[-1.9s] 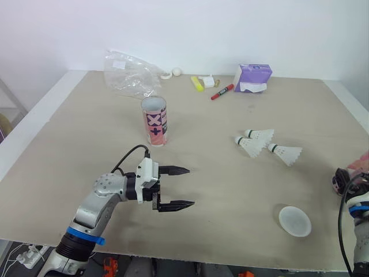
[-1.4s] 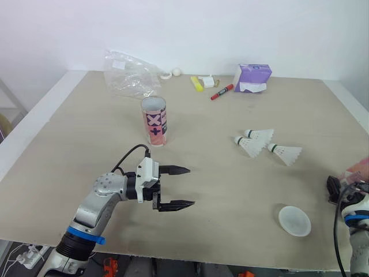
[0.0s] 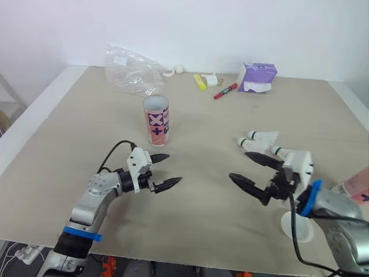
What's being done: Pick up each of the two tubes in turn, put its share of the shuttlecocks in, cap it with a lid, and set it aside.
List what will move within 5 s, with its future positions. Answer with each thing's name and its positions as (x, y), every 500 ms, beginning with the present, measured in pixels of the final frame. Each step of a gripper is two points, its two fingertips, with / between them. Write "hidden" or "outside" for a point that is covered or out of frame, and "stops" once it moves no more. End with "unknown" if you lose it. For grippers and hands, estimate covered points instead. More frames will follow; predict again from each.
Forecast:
pink patterned shuttlecock tube: (157, 120) (157, 120) (157, 120) (160, 119) (161, 117) (166, 120) (178, 144) (189, 177) (194, 184) stops
left gripper: (170, 156)/(182, 178) (149, 141)/(166, 155) (147, 132)/(165, 143) (153, 128)/(172, 139) (156, 125)/(174, 135) (160, 126)/(176, 139) (171, 148)/(180, 166) (179, 174)/(179, 198) (180, 178)/(178, 202) stops
right gripper: (244, 153)/(229, 175) (237, 149)/(225, 171) (236, 150)/(224, 172) (236, 151)/(225, 173) (236, 151)/(225, 173) (234, 150)/(222, 173) (229, 160)/(221, 188) (226, 171)/(221, 203) (227, 171)/(221, 202) (252, 157)/(237, 177) (259, 152)/(241, 160)

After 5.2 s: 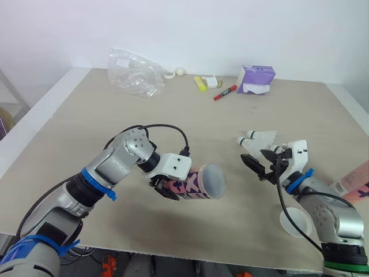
pink patterned shuttlecock tube: (195, 182) (196, 181) (197, 181) (197, 180) (198, 180) (199, 178) stops
white shuttlecock: (253, 147) (253, 147) (252, 146) (258, 141) (270, 134) hidden hidden hidden hidden hidden hidden
right gripper: (260, 151)/(240, 155) (257, 148)/(235, 148) (250, 145)/(235, 146) (252, 145)/(246, 146) (263, 141)/(257, 147) (269, 136)/(258, 149) (275, 130)/(259, 150) (289, 140)/(269, 154) (303, 156)/(279, 158) (295, 153)/(270, 155) (286, 152)/(277, 152)

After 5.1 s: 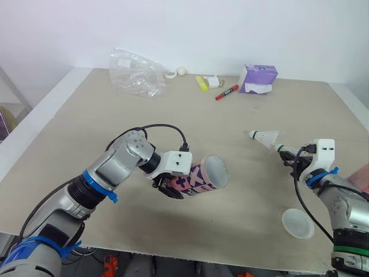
white shuttlecock: (292, 154) (282, 113) (237, 152) (222, 162) (214, 170) (214, 170) (214, 170) (214, 170) (214, 170) (214, 169) hidden
white shuttlecock: (265, 138) (265, 138) (266, 138) (266, 138) (267, 138) (266, 138) (265, 138) (266, 136) (257, 138) (240, 147) (218, 168)
right gripper: (285, 152)/(280, 152) (273, 121)/(269, 125) (233, 160)/(228, 167) (232, 148)/(225, 167) (249, 127)/(237, 156) (268, 136)/(249, 145) (270, 137)/(249, 139) (262, 135)/(251, 136) (252, 142)/(247, 144) (237, 153)/(235, 162) (219, 158)/(222, 183)

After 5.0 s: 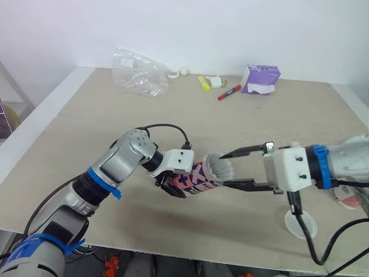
pink patterned shuttlecock tube: (201, 175) (201, 175) (199, 174) (194, 173) (194, 173) (199, 175) (199, 174) (196, 174) (197, 171) (201, 167) (214, 174)
white shuttlecock: (218, 168) (216, 169) (216, 169) hidden hidden (210, 170) (210, 169) hidden hidden (209, 160) (218, 163)
round white plastic lid: (300, 224) (300, 224) (297, 221) (290, 216) (290, 216) (298, 223) (298, 223) (295, 221) (298, 224) (306, 230) (308, 233)
left gripper: (186, 173)/(186, 197) (186, 173)/(186, 197) (185, 172)/(185, 196) (181, 170)/(181, 194) (181, 171)/(181, 194) (185, 173)/(186, 197) (185, 173)/(186, 197) (183, 172)/(184, 197) (185, 170)/(187, 194) (191, 168)/(194, 190) (213, 175)/(219, 200)
right gripper: (219, 158)/(222, 183) (242, 136)/(240, 156) (203, 166)/(203, 169) (191, 169)/(191, 171) (192, 167)/(192, 170) (204, 166)/(205, 170) (206, 164)/(206, 168) (196, 167)/(196, 170) (212, 165)/(213, 168) (247, 159)/(248, 163) (260, 184)/(261, 187)

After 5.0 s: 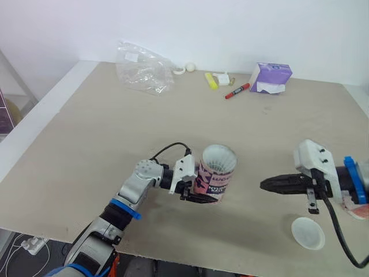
white shuttlecock: (218, 163) (218, 172) (218, 172) (218, 170) (219, 168) (219, 165) hidden hidden (220, 164) (220, 164) hidden
round white plastic lid: (308, 233) (307, 232) (307, 232) (294, 213) (279, 191) (264, 168) (241, 162) (222, 158) (223, 153) (227, 160) (225, 160)
right gripper: (260, 184)/(261, 187) (289, 193)/(291, 221) (300, 198)/(304, 229) (288, 185)/(291, 208) (272, 167)/(274, 182) (256, 150)/(257, 155) (232, 145)/(233, 149) (210, 142)/(212, 146) (212, 137)/(213, 141) (216, 145)/(217, 148) (214, 146)/(215, 150)

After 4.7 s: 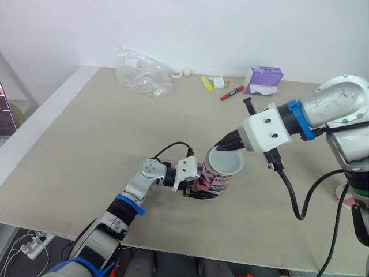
right gripper: (214, 145)/(216, 149) (214, 146)/(215, 150) (212, 146)/(214, 150) (211, 145)/(212, 149) (215, 130)/(218, 144) (221, 111)/(224, 138) (229, 138)/(231, 146) (226, 149)/(228, 154) (220, 156)/(222, 160) (218, 159)/(220, 163) (220, 160)/(221, 163)

